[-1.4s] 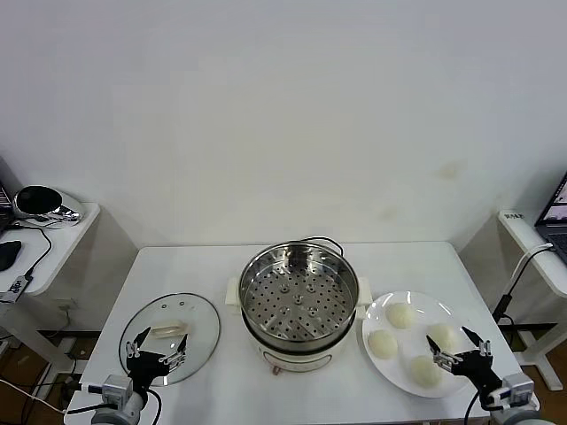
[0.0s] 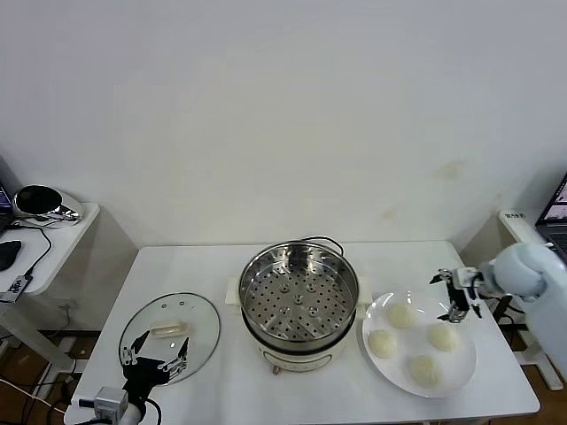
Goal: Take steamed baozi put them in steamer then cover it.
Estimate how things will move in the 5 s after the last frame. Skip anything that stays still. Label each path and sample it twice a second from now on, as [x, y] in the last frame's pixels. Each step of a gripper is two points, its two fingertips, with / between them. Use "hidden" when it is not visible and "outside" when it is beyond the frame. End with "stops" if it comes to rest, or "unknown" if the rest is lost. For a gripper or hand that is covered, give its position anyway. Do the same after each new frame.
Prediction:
white baozi: [401, 315] [401, 315] [401, 315] [401, 315] [407, 306] [400, 275] [356, 228] [316, 233] [297, 244] [294, 256] [290, 265]
robot's left gripper: [147, 312]/[185, 319] [147, 314]/[186, 321] [148, 317]/[186, 324] [148, 320]/[186, 327] [149, 319]/[188, 326] [148, 317]/[186, 324] [140, 311]/[180, 317] [135, 315]/[176, 319] [134, 315]/[175, 319] [135, 320]/[176, 324] [138, 320]/[178, 324]
robot's right gripper: [425, 275]/[432, 308] [405, 283]/[414, 314] [399, 284]/[406, 315] [398, 289]/[403, 314] [405, 282]/[409, 302] [393, 238]/[397, 258] [322, 198]/[332, 217] [289, 214]/[310, 225] [283, 234]/[304, 239] [280, 247]/[301, 251] [272, 251]/[299, 257]

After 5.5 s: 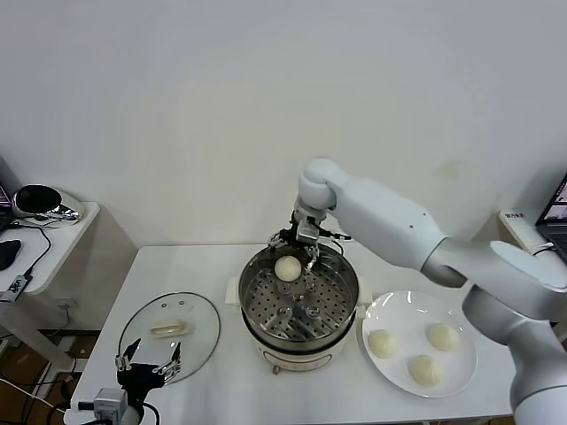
white baozi: [383, 344] [383, 344] [383, 344] [383, 344] [383, 344] [383, 344] [383, 344] [388, 328] [397, 303] [363, 282] [302, 267]
robot's left gripper: [137, 320]/[177, 324] [142, 317]/[181, 321] [145, 317]/[184, 322] [146, 318]/[185, 323] [147, 322]/[186, 328] [146, 326]/[185, 331] [146, 328]/[185, 332] [149, 327]/[187, 332] [153, 319]/[191, 325] [146, 317]/[185, 323] [147, 316]/[186, 320]
robot's right gripper: [269, 239]/[300, 251] [321, 198]/[344, 226] [383, 236]/[393, 270] [392, 283]/[399, 318] [390, 306]/[396, 342] [383, 315]/[390, 349] [383, 319]/[388, 350] [387, 318]/[391, 342] [404, 284]/[408, 308] [356, 246]/[360, 270] [297, 248]/[301, 272]

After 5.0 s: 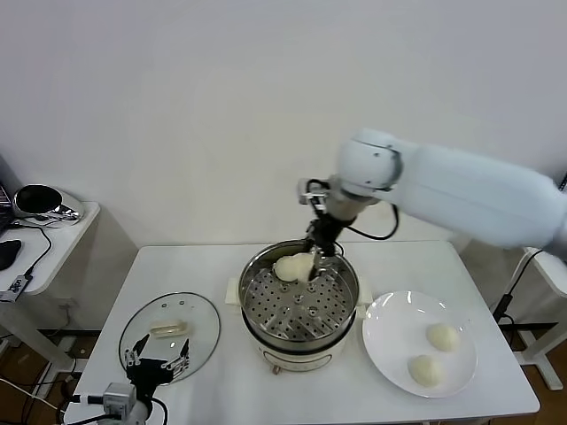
white baozi: [302, 267] [269, 284] [266, 295] stops
robot's left gripper: [147, 316]/[186, 320] [148, 313]/[187, 317] [148, 314]/[188, 318] [150, 313]/[189, 317] [154, 312]/[192, 316] [156, 312]/[195, 316] [160, 315]/[199, 320] [165, 322]/[203, 327] [166, 326]/[205, 332] stops
robot's right gripper: [297, 248]/[301, 272] [269, 267]/[273, 290] [266, 274]/[271, 296] [263, 272]/[267, 294] [264, 260]/[270, 291] [310, 239]/[318, 271] [388, 270]/[396, 306] [420, 318]/[431, 355] [421, 332]/[434, 370] [421, 341]/[434, 378] [424, 346]/[434, 376]

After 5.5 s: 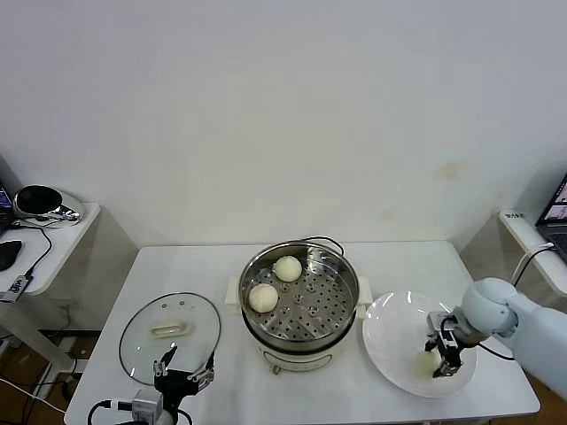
white baozi: [428, 365] [391, 310] [355, 256] [316, 267] [302, 285] [298, 304] [296, 317] stops
robot's left gripper: [174, 329]/[211, 335] [171, 324]/[208, 329] [164, 317]/[202, 321] [158, 316]/[197, 319] [158, 316]/[198, 319] [158, 316]/[198, 318] [160, 316]/[199, 318] [160, 316]/[199, 319] [163, 314]/[202, 318] [165, 315]/[204, 320] [166, 318]/[205, 323]
robot's right gripper: [427, 340]/[435, 364] [414, 281]/[421, 304] [346, 223]/[359, 244] [297, 254]/[319, 264] [287, 275]/[310, 275] [283, 298]/[306, 294] [282, 312]/[305, 307] [270, 308]/[306, 304] [282, 267]/[319, 278] [357, 225]/[380, 257] [420, 245]/[433, 280]

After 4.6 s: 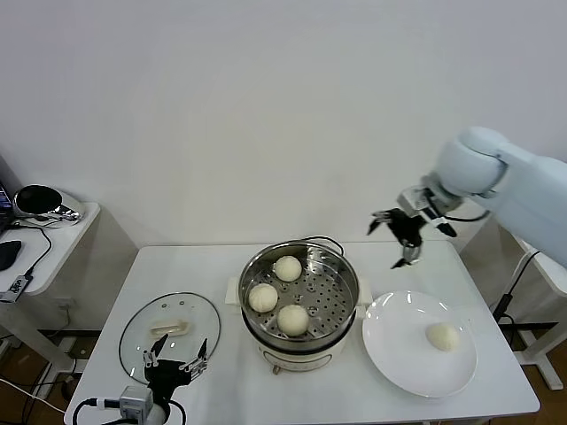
white baozi: [443, 336] [443, 336] [443, 336] [443, 336] [443, 336] [443, 336] [444, 331] [436, 314] [391, 290] [346, 266] [328, 277]
robot's left gripper: [165, 316]/[204, 321] [167, 318]/[206, 323] [167, 322]/[205, 326] [167, 325]/[205, 330] [167, 326]/[205, 331] [168, 326]/[206, 331] [169, 326]/[207, 330] [169, 321]/[207, 325] [164, 310]/[202, 315] [161, 306]/[200, 311] [162, 306]/[201, 310]
robot's right gripper: [375, 225]/[394, 258] [427, 253]/[439, 288] [439, 285]/[452, 318] [441, 306]/[454, 339] [438, 309]/[448, 342] [439, 311]/[449, 341] [442, 310]/[449, 333] [432, 287]/[438, 310] [382, 238]/[388, 261] [339, 239]/[346, 262] [322, 260]/[328, 281]

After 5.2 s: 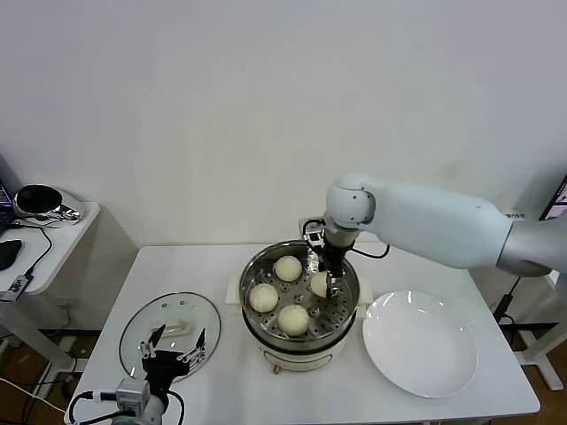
robot's left gripper: [162, 306]/[202, 311] [164, 308]/[203, 312] [164, 309]/[204, 313] [168, 307]/[207, 311] [168, 301]/[207, 306] [165, 299]/[204, 304] [145, 287]/[185, 296] [143, 285]/[162, 303] [154, 293]/[163, 314] [153, 294]/[160, 315] [155, 286]/[162, 308]
robot's right gripper: [321, 266]/[327, 287] [320, 265]/[327, 293] [332, 241]/[337, 273] [363, 198]/[354, 231] [413, 183]/[385, 202] [462, 246]/[429, 246] [472, 288]/[438, 283] [473, 298]/[439, 292] [474, 300]/[439, 294] [470, 303]/[436, 297] [469, 307]/[434, 301]

